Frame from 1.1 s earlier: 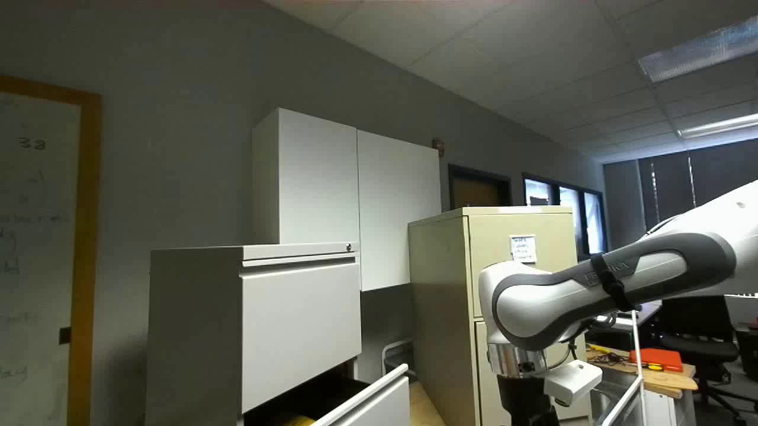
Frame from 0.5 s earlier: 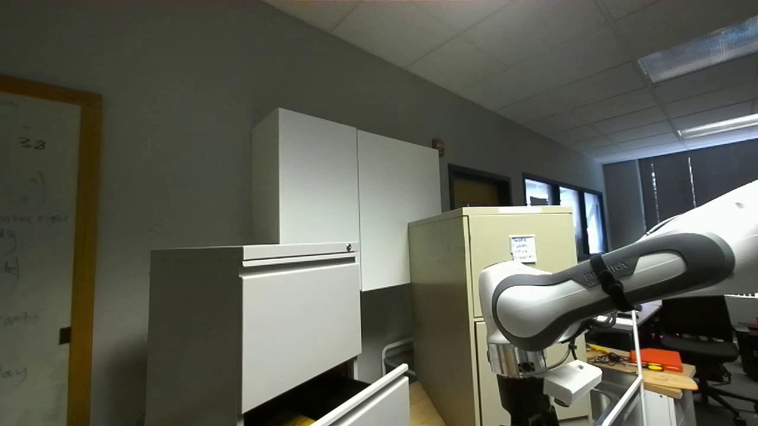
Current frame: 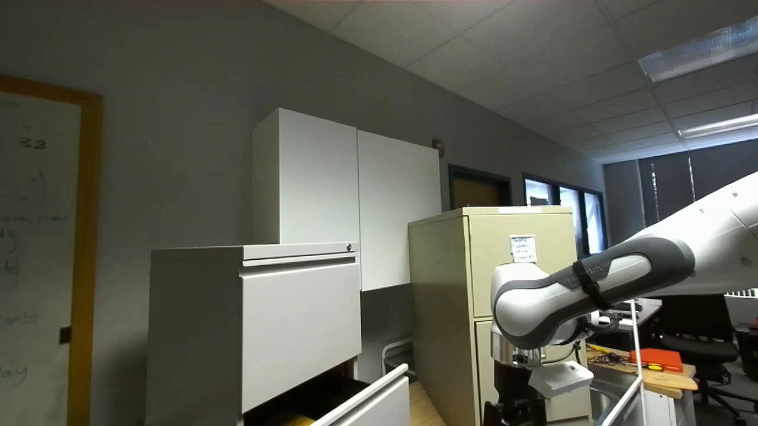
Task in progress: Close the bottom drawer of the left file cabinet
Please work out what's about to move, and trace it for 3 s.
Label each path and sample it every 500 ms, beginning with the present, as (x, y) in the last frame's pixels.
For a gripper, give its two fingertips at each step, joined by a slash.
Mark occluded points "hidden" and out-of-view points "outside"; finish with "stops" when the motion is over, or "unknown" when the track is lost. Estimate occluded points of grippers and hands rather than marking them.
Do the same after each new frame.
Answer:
light gray file cabinet drawer: (353, 409) (353, 409) (353, 409) (350, 410) (343, 411) (332, 412) (319, 413)
gripper: outside (483, 416)/(465, 414) (430, 394)/(429, 394) (399, 385)/(399, 385) (388, 383)/(388, 382) (370, 383)/(369, 383) (349, 385)/(348, 385)

